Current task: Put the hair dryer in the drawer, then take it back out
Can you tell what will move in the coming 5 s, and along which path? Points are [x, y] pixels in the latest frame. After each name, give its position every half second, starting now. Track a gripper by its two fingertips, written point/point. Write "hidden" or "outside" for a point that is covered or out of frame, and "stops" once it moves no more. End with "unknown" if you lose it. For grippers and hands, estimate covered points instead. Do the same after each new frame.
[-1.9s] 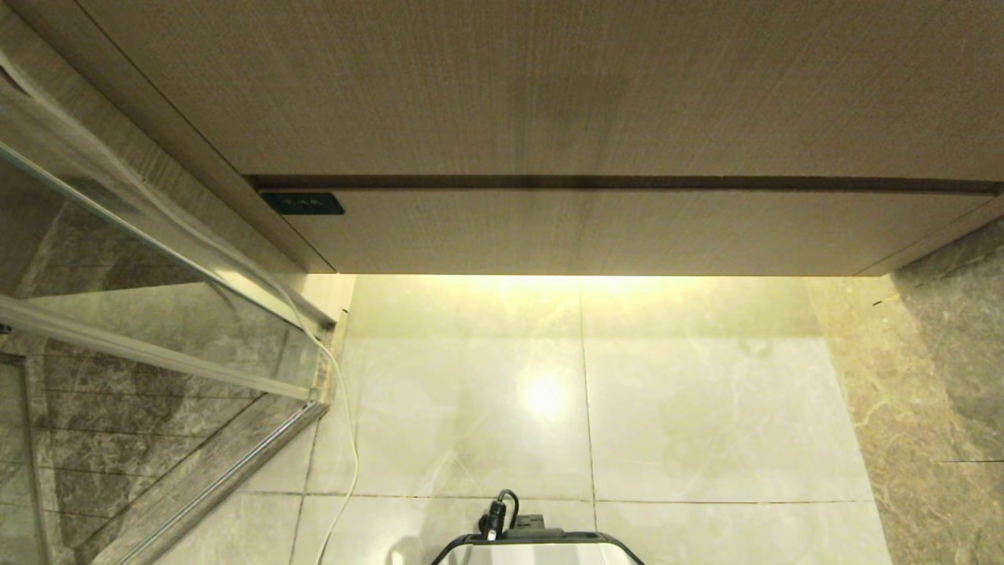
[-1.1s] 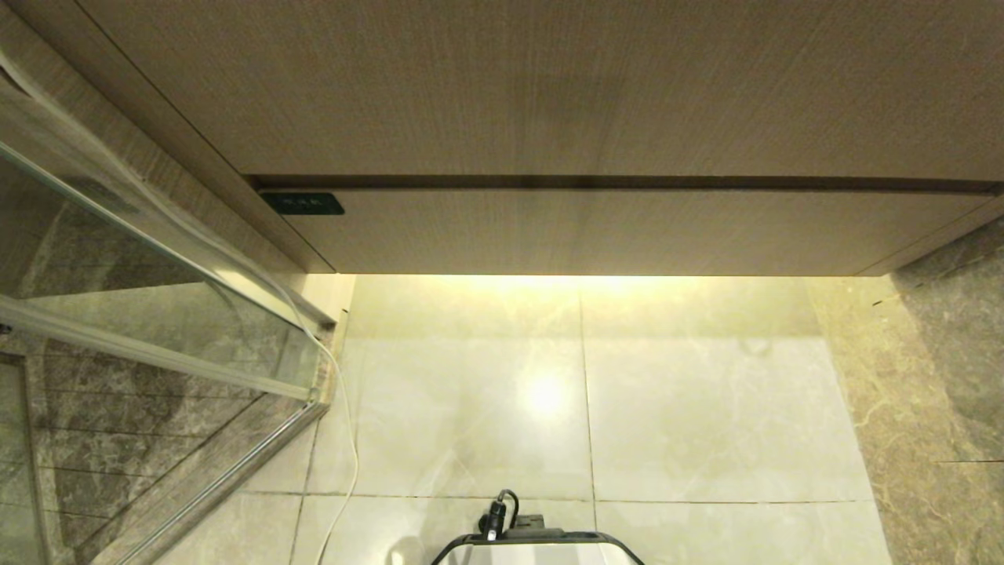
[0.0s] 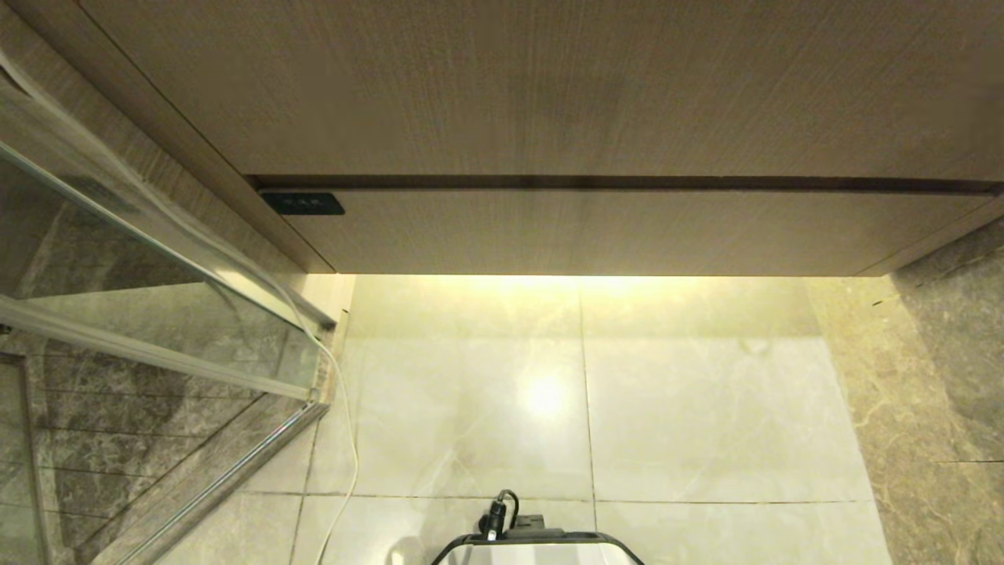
robot's right gripper: outside outside outside outside outside outside outside [908, 441]/[919, 290] [757, 315]/[790, 194] [685, 295]/[714, 195] [684, 278]/[709, 191]

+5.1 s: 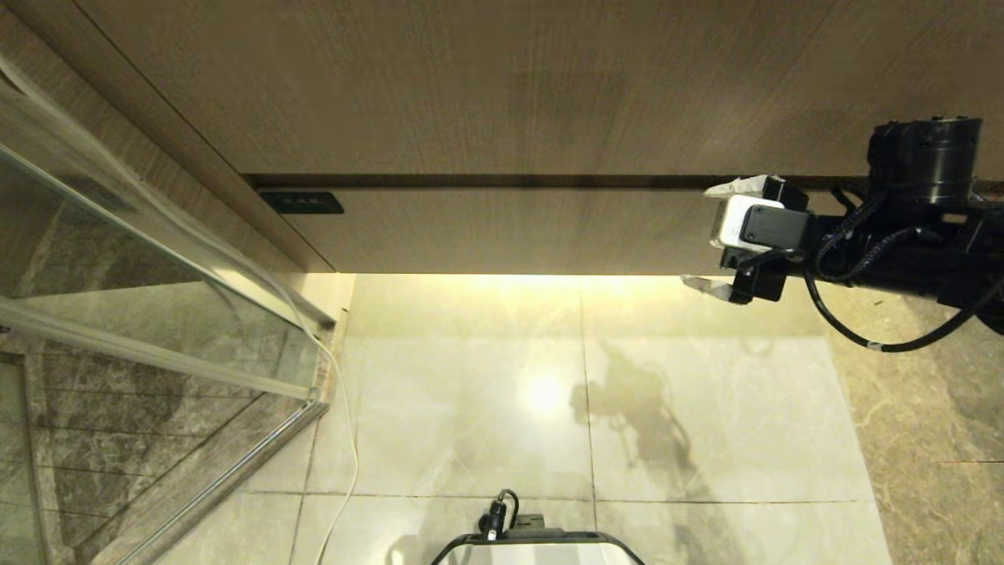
wide wooden drawer: [612, 229] [612, 229] [612, 229] [612, 229] [612, 229] [612, 229] [613, 241] [616, 265] [618, 287] [618, 298] [618, 304]
robot's right gripper: [682, 275]/[708, 189] [679, 257]/[705, 177] [680, 258]/[705, 182] [675, 252]/[703, 177] [672, 261]/[697, 187] [675, 268]/[698, 197] [687, 295]/[705, 224] [709, 325]/[723, 254] [765, 364]/[777, 283] [885, 427]/[905, 321] [939, 473]/[982, 355]

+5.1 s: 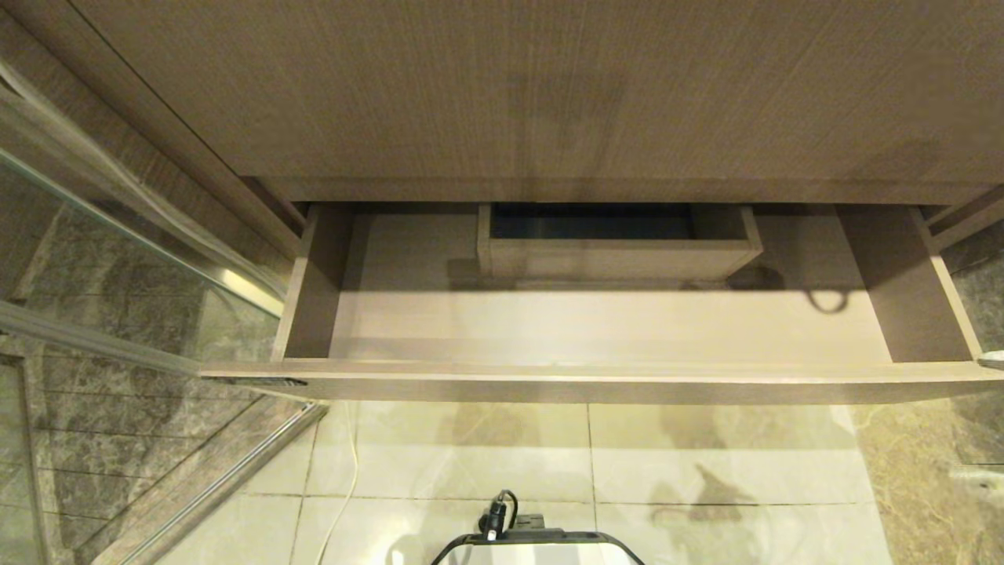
wide wooden drawer: [618, 304] [619, 322] [621, 340] [621, 357] [621, 361] [621, 361] [621, 361] [621, 363] [619, 368] [633, 385] [678, 413]
robot's right gripper: [946, 463]/[993, 354] outside outside outside outside outside stops

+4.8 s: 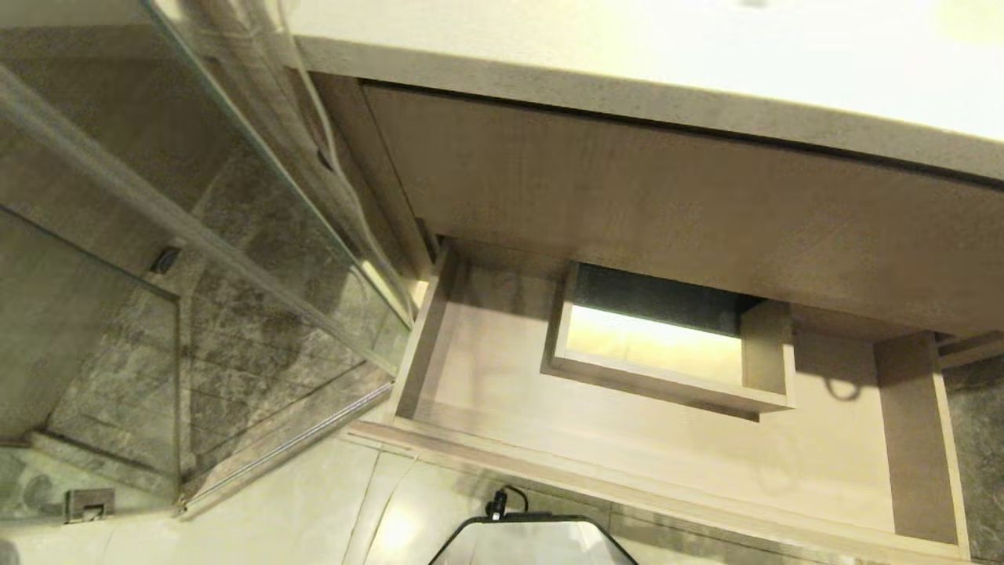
wide wooden drawer: [665, 408] [698, 421] [708, 425] [676, 414] [621, 391] stops

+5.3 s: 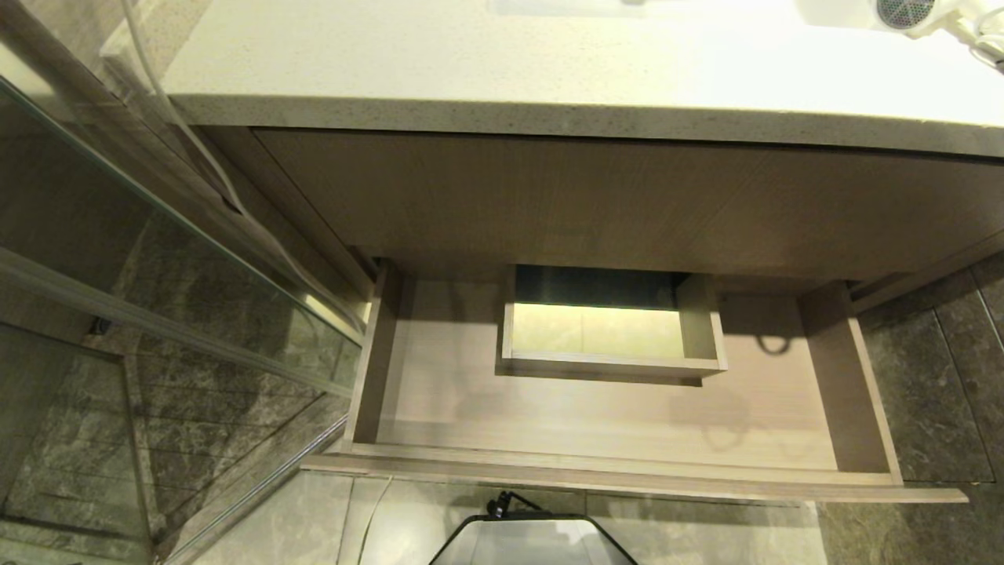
wide wooden drawer: [618, 386] [643, 398] [654, 402] [657, 403] [657, 403] [694, 427] [728, 444] [726, 444] [695, 429] [648, 408] [641, 400]

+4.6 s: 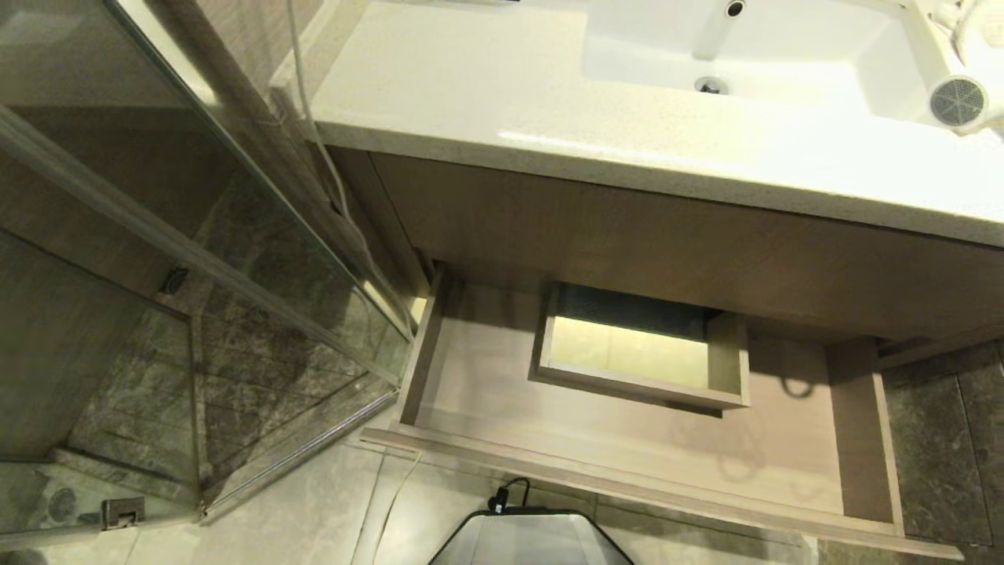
wide wooden drawer: [638, 403] [642, 399] [643, 397] [643, 397] [639, 396] [610, 385] [548, 381] [502, 380] stops

